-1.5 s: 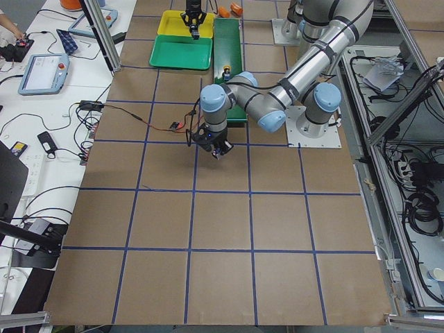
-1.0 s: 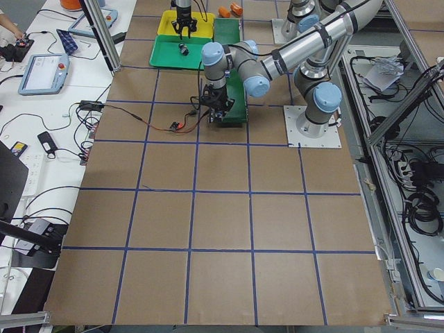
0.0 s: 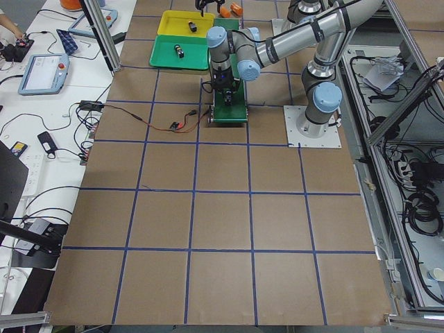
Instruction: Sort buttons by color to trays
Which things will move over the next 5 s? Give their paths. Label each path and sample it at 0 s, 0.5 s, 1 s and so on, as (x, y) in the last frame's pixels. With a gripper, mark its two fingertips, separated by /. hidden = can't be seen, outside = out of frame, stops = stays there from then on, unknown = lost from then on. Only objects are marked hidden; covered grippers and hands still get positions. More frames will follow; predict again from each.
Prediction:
green push button: (228, 98) (229, 95) (229, 92) (229, 89) (228, 86) (228, 84) (228, 81) (228, 79) (228, 77) (228, 74) (228, 72)
yellow push button: hidden hidden (226, 60) (226, 58) (226, 56) (225, 54) (224, 52) (223, 50) (212, 43) (199, 36) (187, 28)
robot's left gripper: (232, 97)/(225, 97) (231, 86)/(213, 85) (223, 71)/(208, 62) (210, 66)/(206, 52) (212, 70)/(210, 57) (217, 67)/(216, 54) (211, 63)/(212, 49) (212, 64)/(212, 49) (211, 67)/(211, 53) (208, 70)/(209, 57) (207, 67)/(208, 54)
robot's right gripper: (203, 18)/(218, 14) (209, 21)/(224, 17) (212, 25)/(227, 20) (217, 35)/(231, 30) (217, 45)/(231, 40) (217, 50)/(231, 45) (219, 53)/(232, 48) (218, 50)/(223, 49) (202, 31)/(207, 30) (190, 22)/(194, 21) (182, 25)/(191, 22)

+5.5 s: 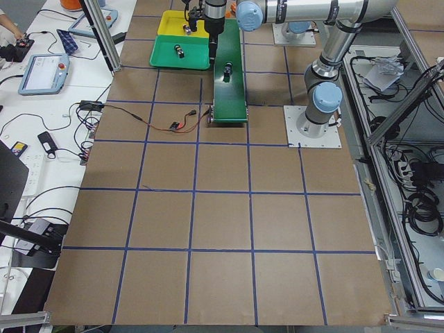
green push button: (228, 69) (228, 67) (228, 64) (227, 62) (227, 60) (227, 58) (227, 56) (227, 54) (227, 52) (227, 50) (227, 48)
robot's left gripper: (212, 64)/(213, 51) (210, 63)/(211, 50) (208, 60)/(209, 46) (208, 59)/(211, 46) (211, 52)/(214, 38) (210, 56)/(212, 42) stops
robot's right gripper: (188, 10)/(200, 7) (205, 0)/outside (215, 12)/(229, 9) (216, 16)/(230, 12) (218, 21)/(232, 17) (217, 27)/(232, 23) (219, 34)/(233, 30) (221, 39)/(235, 35) (222, 45)/(236, 41) stops

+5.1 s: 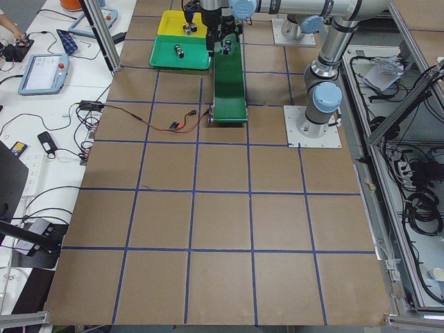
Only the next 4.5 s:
green push button: (227, 47) (226, 45) (212, 37) (193, 32) (190, 46) stops
robot's right gripper: (223, 48)/(237, 43) (225, 47)/(231, 45) (212, 35)/(218, 34) (188, 31)/(195, 30) (182, 38)/(194, 36) (190, 19)/(204, 16) outside outside outside outside

